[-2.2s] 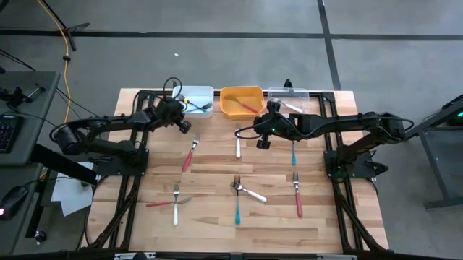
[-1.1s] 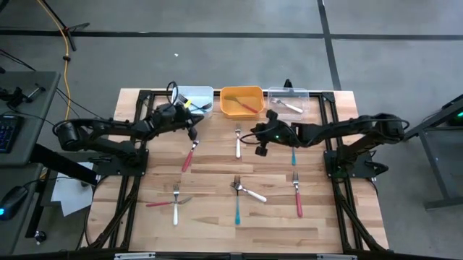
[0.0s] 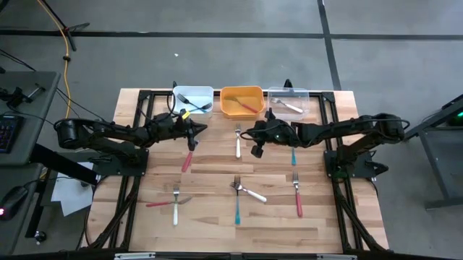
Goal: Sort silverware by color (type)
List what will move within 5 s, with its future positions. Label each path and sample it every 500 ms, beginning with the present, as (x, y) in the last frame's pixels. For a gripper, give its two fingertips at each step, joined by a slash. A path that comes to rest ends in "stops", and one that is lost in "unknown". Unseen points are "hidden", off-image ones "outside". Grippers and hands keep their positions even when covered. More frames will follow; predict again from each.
white-handled spoon: (249, 192) (249, 192) (249, 192) (249, 192) (249, 192) (249, 192) hidden hidden (287, 99) stops
robot's right gripper: (246, 133)/(246, 131) (251, 150)/(253, 146) (255, 163)/(258, 155) (249, 177)/(252, 168) (247, 195)/(250, 185) (250, 195)/(250, 192) (265, 162)/(266, 160) (285, 106)/(286, 104) (289, 100)/(289, 98) (286, 104)/(287, 102) (289, 104)/(289, 102)

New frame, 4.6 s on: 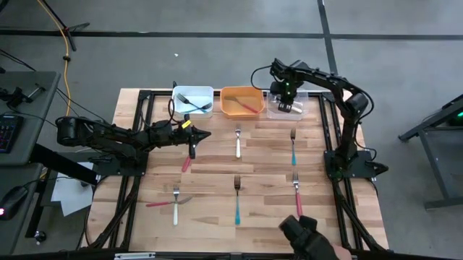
pink-handled fork: (169, 203) (169, 203) (169, 203) (169, 203) (169, 203) (169, 203) (169, 203) (169, 203) (169, 203) (168, 203) (175, 193)
robot's left gripper: (211, 134)/(211, 134) (211, 134)/(211, 134) (211, 134)/(211, 134) (211, 134)/(211, 134) (211, 138)/(211, 138) (205, 153)/(205, 153) (174, 183)/(175, 185) (165, 197)/(166, 202) (166, 199)/(167, 204) (165, 198)/(165, 202) (174, 198)/(174, 199)
robot's right gripper: (286, 104)/(287, 103) (289, 103)/(290, 102) (290, 103)/(291, 100) (280, 96)/(280, 96) (253, 106)/(253, 106) (256, 116)/(256, 116) (261, 116)/(261, 116) stops

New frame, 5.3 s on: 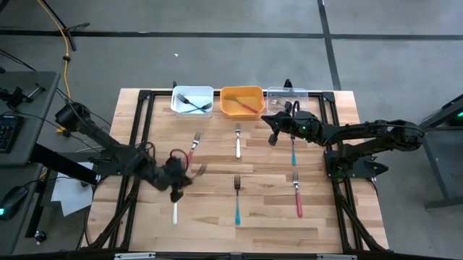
pink-handled fork: (186, 180) (198, 149) (209, 125) (213, 120) (213, 118) (213, 117) (213, 117) (213, 116) (224, 107) (234, 102) (239, 101)
robot's left gripper: (192, 180)/(192, 181) (207, 145)/(207, 146) (213, 127)/(213, 128) (220, 123)/(220, 124) (219, 122)/(219, 123) (218, 121)/(218, 122) (219, 123)/(219, 124) (219, 122)/(219, 125) (217, 125)/(217, 130) stops
robot's right gripper: (261, 117)/(261, 117) (258, 117)/(258, 117) (245, 125)/(246, 121) (226, 132)/(227, 125) (220, 132)/(220, 128) (220, 132)/(220, 127) (218, 130)/(219, 126) (219, 128)/(219, 127) (228, 117)/(228, 116) (248, 106)/(248, 105) (251, 108)/(251, 107)

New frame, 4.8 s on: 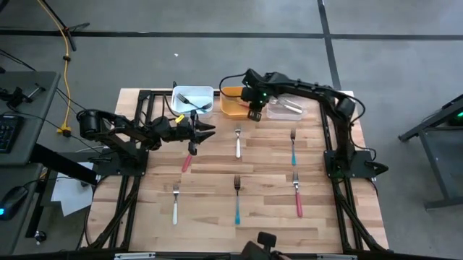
robot's right gripper: (251, 110)/(252, 109) (252, 106)/(253, 105) (252, 107)/(253, 105) (251, 103)/(252, 100) (246, 106)/(246, 106) (273, 156)/(273, 156) (289, 181)/(294, 179) (248, 174)/(253, 169) (238, 178)/(238, 173) (238, 183)/(238, 180) (234, 176)/(234, 175)

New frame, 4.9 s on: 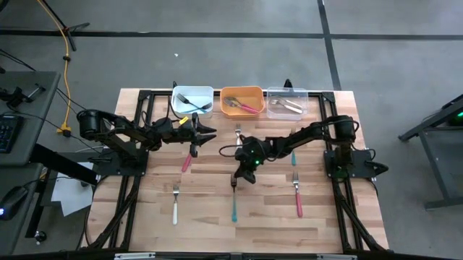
teal-handled fork: (234, 197) (231, 174) (234, 152) (231, 149) (230, 145) (219, 127) (205, 110) (193, 99) (190, 94) (193, 89) (185, 86)
robot's left gripper: (217, 131)/(217, 136) (216, 134)/(217, 138) (229, 146)/(228, 152) (235, 145)/(235, 151) (239, 143)/(239, 144) (232, 128)/(232, 128) (200, 95)/(200, 95) (191, 85)/(191, 85) (191, 87)/(191, 87) (196, 77)/(196, 77) (185, 79)/(185, 79)
robot's right gripper: (235, 177)/(234, 177) (236, 154)/(236, 154) (239, 135)/(239, 135) (237, 131)/(237, 131) (237, 131)/(237, 130) (244, 117)/(246, 111) (251, 115)/(251, 115) stops

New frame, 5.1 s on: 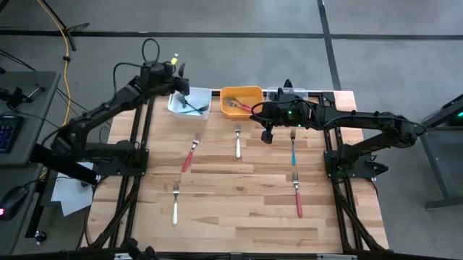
teal-handled fork: (182, 85) (190, 88) (198, 92) (195, 96) (192, 100) (190, 103) stops
robot's left gripper: (187, 79)/(187, 79) (186, 78)/(187, 77) (192, 85)/(193, 85) (184, 86)/(188, 87) (179, 89)/(182, 91) (177, 87)/(177, 87) (199, 92)/(199, 92) (189, 97)/(189, 97) (198, 99)/(198, 99) (207, 109)/(207, 109) (209, 115)/(209, 115)
robot's right gripper: (250, 118)/(250, 117) (250, 119)/(250, 119) (250, 119)/(250, 119) (250, 120)/(250, 120) (250, 120)/(250, 120) (251, 121)/(251, 121) (253, 126)/(253, 125) (252, 128)/(252, 128) (255, 131)/(255, 131) (268, 147)/(268, 146) (286, 165)/(287, 164)

